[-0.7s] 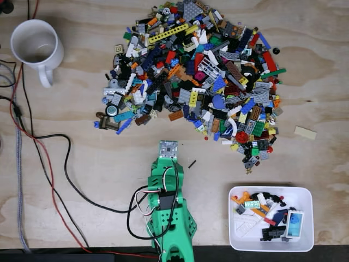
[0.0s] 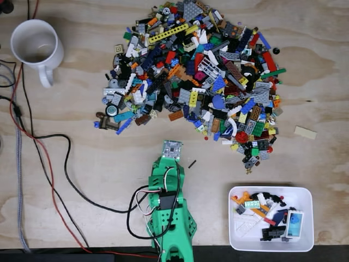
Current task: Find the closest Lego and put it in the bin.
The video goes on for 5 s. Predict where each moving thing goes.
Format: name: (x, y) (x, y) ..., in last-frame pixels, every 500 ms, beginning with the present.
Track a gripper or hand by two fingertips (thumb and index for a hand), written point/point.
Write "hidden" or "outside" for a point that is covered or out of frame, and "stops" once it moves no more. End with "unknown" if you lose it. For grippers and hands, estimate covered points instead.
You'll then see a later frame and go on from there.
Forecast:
brown rectangular Lego plate: (176, 115) (176, 115) (176, 115) (176, 115) (176, 115) (175, 115) (172, 115) (169, 115) (166, 115) stops
human hand: outside outside outside (100, 261)/(46, 259) (101, 261)/(46, 258) (101, 260)/(45, 256) (101, 260)/(45, 255) (101, 260)/(44, 255) (102, 260)/(45, 255) (102, 260)/(49, 254) (98, 260)/(42, 253)
gripper: (170, 161)/(170, 161) (177, 160)/(173, 158) (187, 132)/(180, 128) (200, 125)/(191, 120) (198, 130)/(189, 126) (197, 125)/(189, 122) (197, 127)/(191, 125) (195, 122)/(189, 120) (196, 126)/(186, 122) (197, 125)/(191, 122) (194, 129)/(193, 128)

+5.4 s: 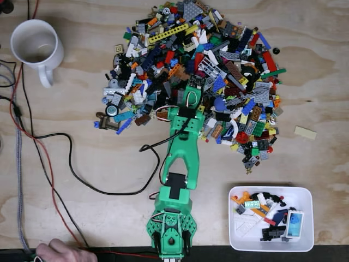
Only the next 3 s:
gripper: (191, 127)/(190, 126) (203, 125)/(202, 124) (247, 148)/(246, 147) (271, 211)/(271, 210) (277, 200)/(273, 193) (217, 155)/(217, 155) (173, 161)/(173, 161)

